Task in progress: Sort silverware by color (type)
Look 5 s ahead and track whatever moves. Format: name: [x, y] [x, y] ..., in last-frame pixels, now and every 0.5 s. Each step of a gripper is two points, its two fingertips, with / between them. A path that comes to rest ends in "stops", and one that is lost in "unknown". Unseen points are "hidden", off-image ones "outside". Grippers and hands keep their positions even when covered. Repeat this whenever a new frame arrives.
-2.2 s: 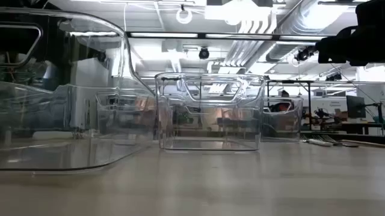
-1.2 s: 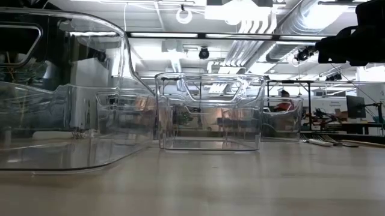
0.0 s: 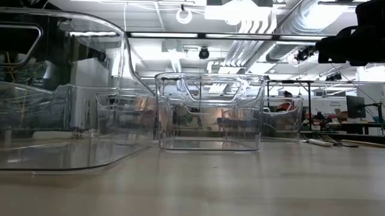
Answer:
robot's left gripper: [103, 54]/[103, 54] [103, 54]/[103, 54] [103, 54]/[103, 54] [103, 54]/[103, 54] [103, 54]/[103, 54] [103, 54]/[103, 55] [103, 54]/[103, 54] [103, 54]/[103, 54] [103, 54]/[103, 54] [103, 53]/[103, 53] [107, 46]/[107, 46]
robot's right gripper: [318, 47]/[318, 47] [318, 47]/[318, 47] [318, 47]/[318, 47] [318, 47]/[318, 47] [318, 47]/[318, 47] [318, 47]/[318, 47] [319, 25]/[319, 25] [308, 11]/[308, 11] [306, 14]/[306, 14] outside [283, 2]/[283, 2]

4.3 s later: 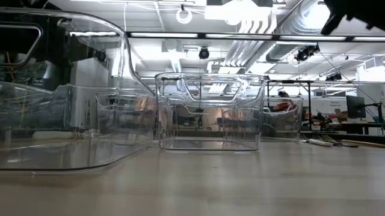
white-handled fork: [64, 135] [64, 135] [64, 135] [64, 135] [64, 135] [64, 135] [64, 135] [64, 135] [66, 136] [65, 127] [64, 116]
clear plastic bin: [265, 119] [265, 119] [265, 119] [265, 119] [265, 119] [265, 119] [265, 119] [265, 119] [265, 119] [275, 119] [279, 119]
robot's left gripper: [103, 54]/[103, 54] [104, 48]/[104, 48] [107, 46]/[109, 43] [59, 87]/[65, 86] [44, 115]/[49, 116] [51, 122]/[54, 125] [50, 130]/[53, 135] [47, 134]/[50, 140] [43, 137]/[44, 140] [36, 136]/[36, 137] [34, 117]/[35, 117]
robot's right gripper: outside outside [280, 12]/[280, 12] [281, 17]/[281, 17] [281, 24]/[281, 24] stops

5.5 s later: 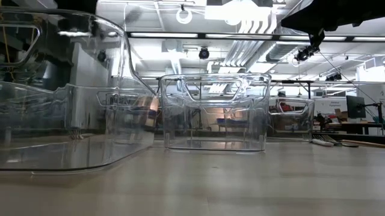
white-handled fork: [92, 25] [149, 16] [174, 20] [200, 19] [202, 23] [208, 24] [237, 32] [256, 45] [261, 72] [260, 115] [260, 125]
robot's left gripper: [107, 37]/[108, 37] [149, 35]/[150, 34] [176, 40]/[176, 39] [203, 40]/[203, 39] [203, 43]/[203, 42] [201, 49]/[202, 47] [166, 34]/[166, 32] [148, 27]/[149, 25] [148, 31]/[149, 29] stops
robot's right gripper: [282, 24]/[282, 24] [262, 21]/[262, 27] [229, 21]/[229, 34] [201, 16]/[202, 29] [199, 14]/[200, 23] [198, 22]/[198, 24] [236, 43]/[237, 43] [250, 50]/[252, 50] [255, 87]/[256, 87] [260, 122]/[261, 122] [261, 130]/[263, 130]

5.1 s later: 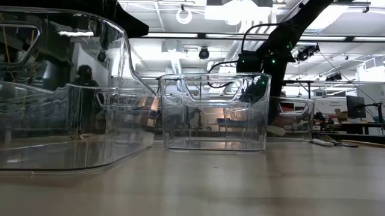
white-handled fork: [260, 127] [257, 136] stops
robot's right gripper: [260, 130]/[263, 130] [261, 115]/[266, 114] [251, 59]/[255, 64] [256, 24]/[253, 33] [256, 18]/[253, 27] [351, 42]/[348, 55] outside outside outside outside outside

